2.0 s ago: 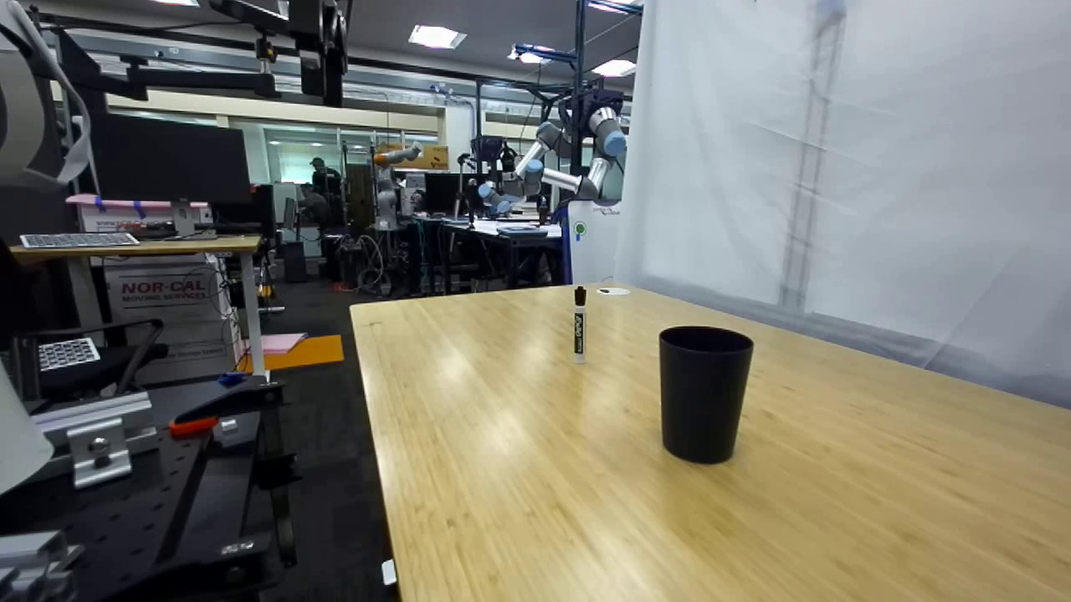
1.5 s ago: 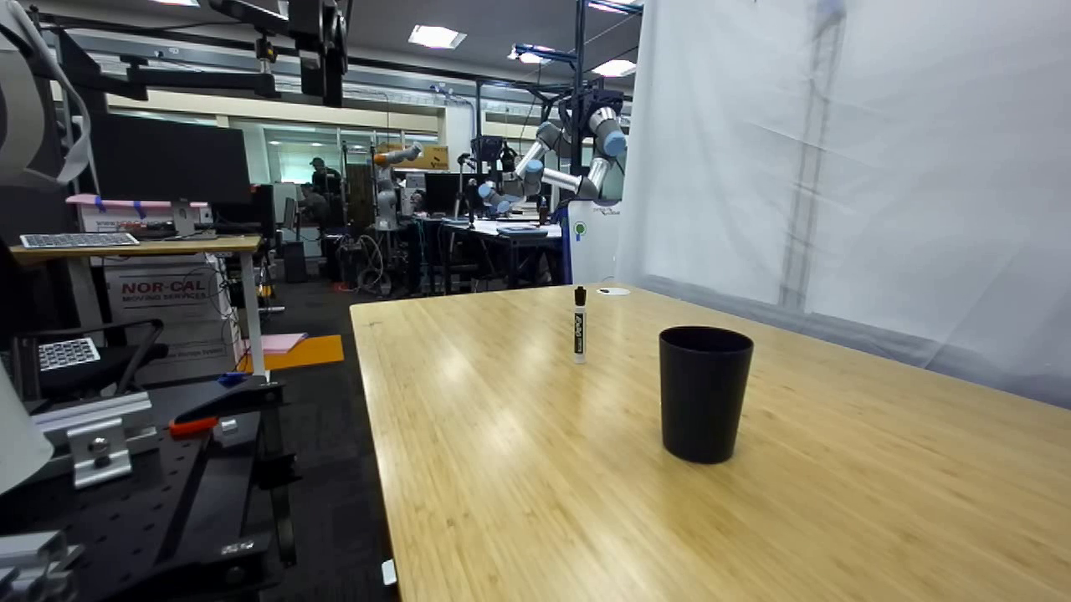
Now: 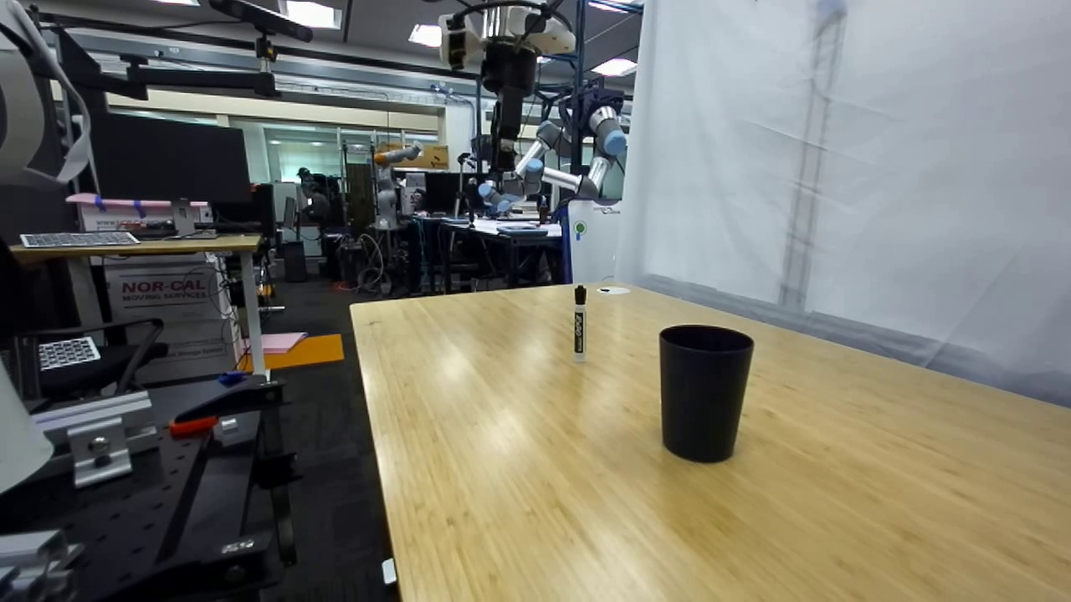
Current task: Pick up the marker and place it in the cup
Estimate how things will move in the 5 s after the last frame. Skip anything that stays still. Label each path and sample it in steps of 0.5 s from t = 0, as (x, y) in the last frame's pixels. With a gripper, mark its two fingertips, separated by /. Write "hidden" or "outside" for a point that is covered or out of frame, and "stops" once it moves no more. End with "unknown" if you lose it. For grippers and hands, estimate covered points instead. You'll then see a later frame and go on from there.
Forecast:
gripper: (505, 169)/(497, 172) (516, 210)/(508, 211) (522, 233)/(515, 234) (544, 246)/(535, 245) (555, 239)/(545, 237) (437, 163)/(437, 171) (481, 196)/(482, 202) (520, 232)/(517, 233) (536, 233)/(533, 233) (544, 251)/(540, 251) (566, 287)/(560, 285)

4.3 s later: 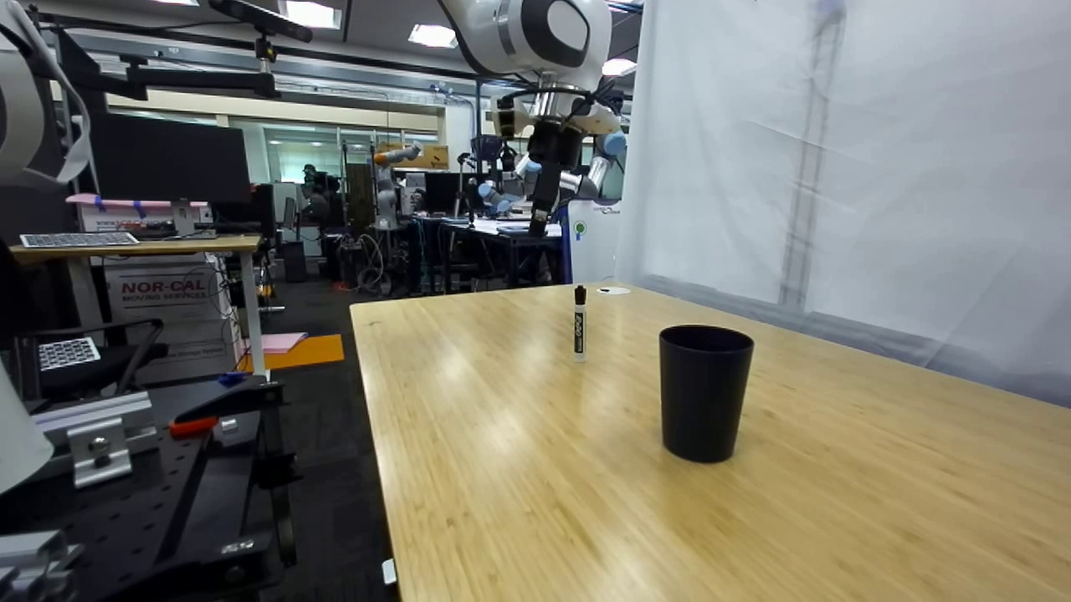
black and white marker: (579, 324) (579, 324) (579, 324) (579, 325) (580, 325) (581, 326) (592, 296) (600, 213) (634, 227) (670, 245) (684, 255)
gripper: (537, 238)/(533, 238) (564, 278)/(558, 277) (571, 304)/(563, 299) (587, 314)/(576, 307) (589, 315)/(582, 311) (587, 317)/(585, 315) (600, 292)/(597, 291) (610, 202)/(607, 203) (647, 218)/(644, 219) (682, 231)/(679, 232) (704, 235)/(701, 237)

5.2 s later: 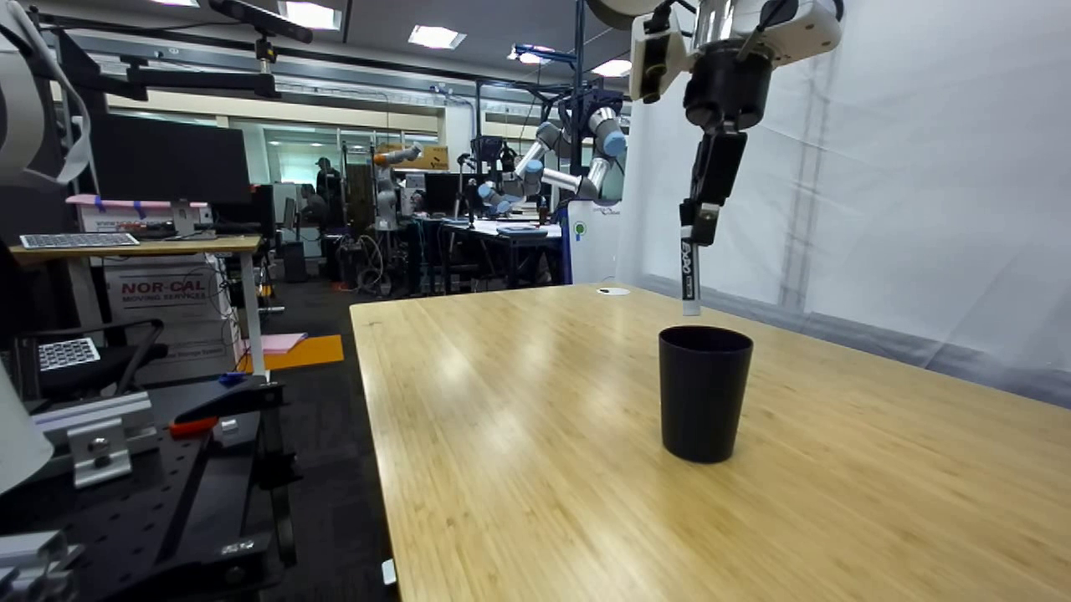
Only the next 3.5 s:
black and white marker: (690, 259) (682, 290) (683, 333) (705, 395) stops
gripper: (704, 245)/(700, 246) (695, 277)/(693, 277) (690, 293)/(687, 291) (696, 285)/(688, 278) (644, 230)/(631, 225) (623, 226)/(602, 220) (623, 226)/(602, 221) unknown

